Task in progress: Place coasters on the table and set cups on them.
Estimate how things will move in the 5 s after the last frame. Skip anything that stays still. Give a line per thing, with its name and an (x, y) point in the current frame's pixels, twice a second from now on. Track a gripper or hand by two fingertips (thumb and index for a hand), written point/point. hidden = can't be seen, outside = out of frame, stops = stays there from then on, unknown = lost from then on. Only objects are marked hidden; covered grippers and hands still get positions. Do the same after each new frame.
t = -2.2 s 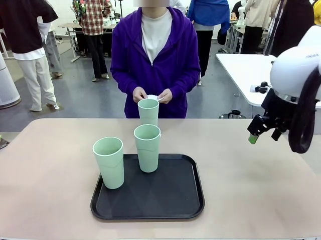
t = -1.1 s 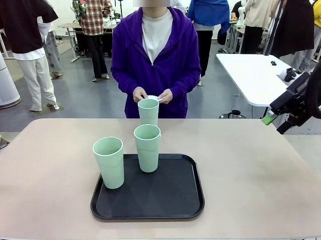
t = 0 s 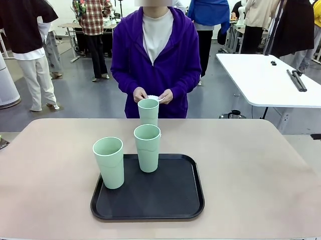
white scalloped coaster: (152, 98) (142, 97) (132, 95) (102, 110) (59, 134) (50, 139) stops
hand on the left: (147, 97)/(144, 101) (136, 96)/(137, 99) (126, 94)/(130, 98) (97, 107)/(99, 109) (58, 129)/(53, 126) (80, 123)/(75, 122) (117, 110)/(115, 112) (140, 103)/(139, 106) (142, 102)/(140, 106) (147, 101)/(144, 104) (150, 100)/(147, 103)
robot's left gripper: outside outside outside outside outside outside outside outside outside outside (16, 115)/(18, 131)
robot's right gripper: (313, 137)/outside outside stops

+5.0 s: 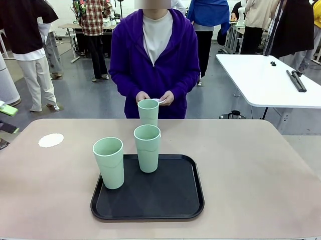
robot's left gripper: (16, 115)/(18, 131) (50, 131)/(49, 126) (57, 145)/(56, 134) (57, 143)/(56, 133) (70, 140)/(76, 129) (62, 156)/(76, 136) (69, 170)/(82, 153) (81, 170)/(91, 154) (80, 170)/(91, 154) (86, 174)/(97, 158) (94, 175)/(104, 159)

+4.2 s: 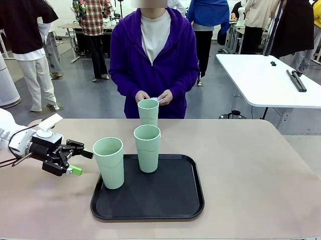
light green cup: (109, 162) (109, 162) (109, 162) (109, 162) (109, 162) (110, 160) (112, 157) (110, 143) (102, 110) (90, 95) (58, 88)
robot's left gripper: (81, 172)/(93, 156) (90, 174)/(100, 158) (96, 175)/(107, 159) (102, 177)/(113, 161) (108, 180)/(120, 164) (115, 181)/(126, 168) (122, 177)/(125, 173) (116, 161)/(126, 147) (108, 117)/(115, 104) (107, 118)/(114, 105) (67, 104)/(70, 94)

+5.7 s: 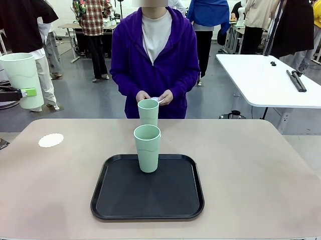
light green cup: (23, 79) (20, 80) (18, 80) (21, 87) (32, 104) (40, 118) (43, 121) stops
robot's left gripper: (38, 92)/(37, 85) (31, 90)/(28, 84) (31, 90)/(28, 85) (34, 93)/(31, 89) (45, 112)/(43, 107) (51, 126)/(49, 120) (55, 130)/(54, 124) (55, 130)/(54, 124) (53, 132)/(54, 125) stops

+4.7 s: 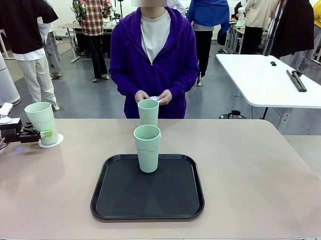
robot's left gripper: (53, 132)/(55, 124) (53, 134)/(55, 125) (52, 135)/(54, 125) (51, 136)/(53, 126) (48, 139)/(51, 130) (43, 140)/(46, 130) (28, 136)/(31, 126) (15, 132)/(16, 123) outside outside outside

